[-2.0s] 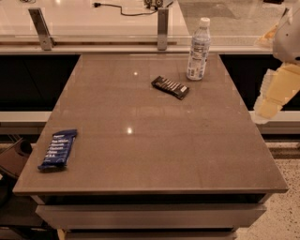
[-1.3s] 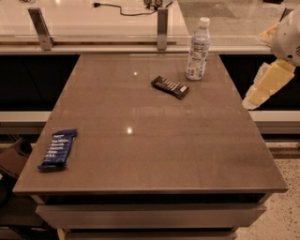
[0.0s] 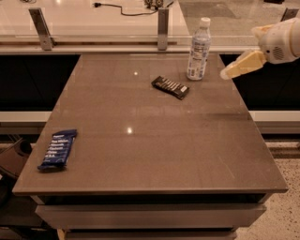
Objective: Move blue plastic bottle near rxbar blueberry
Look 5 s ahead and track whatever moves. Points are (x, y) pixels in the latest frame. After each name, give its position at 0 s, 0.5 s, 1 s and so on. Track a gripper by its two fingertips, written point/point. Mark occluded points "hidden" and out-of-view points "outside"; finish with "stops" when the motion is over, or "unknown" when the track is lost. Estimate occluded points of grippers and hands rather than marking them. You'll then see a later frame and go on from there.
clear plastic water bottle: (199, 51) (199, 51) (199, 51) (199, 51) (199, 51) (199, 51) (198, 50) (197, 49) (196, 48) (196, 42) (195, 36)
robot gripper: (223, 75)/(253, 30) (211, 70)/(240, 33) (205, 65)/(233, 32) (201, 61)/(227, 31) (195, 58)/(220, 30) (191, 53)/(208, 33) (190, 50)/(202, 36) (189, 49)/(200, 37) (188, 47)/(199, 35) (188, 43)/(199, 30) (187, 35)/(197, 21)

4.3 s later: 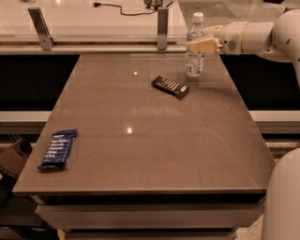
clear plastic water bottle: (195, 46) (196, 37) (191, 37) (182, 40) (165, 55) (148, 69) (135, 77) (130, 81) (122, 88) (117, 96) (113, 101)
robot gripper: (187, 46)/(198, 33) (187, 37)/(198, 23) (182, 35)/(193, 21) (172, 40)/(183, 24) (153, 55)/(166, 40) (136, 70)/(149, 54) (124, 79)/(136, 61) (117, 82)/(129, 65) (109, 89)/(121, 71) (104, 97)/(117, 79) (100, 103)/(113, 85)

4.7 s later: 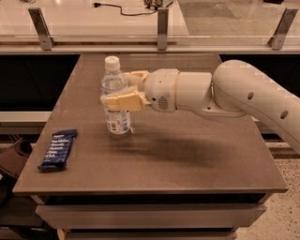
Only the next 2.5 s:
clear plastic water bottle: (116, 98) (112, 102) (107, 107) stops
robot gripper: (103, 100)/(115, 82) (98, 104)/(111, 86) (93, 109)/(107, 90) (92, 109)/(106, 90) (89, 113)/(110, 84) (87, 118)/(114, 78)

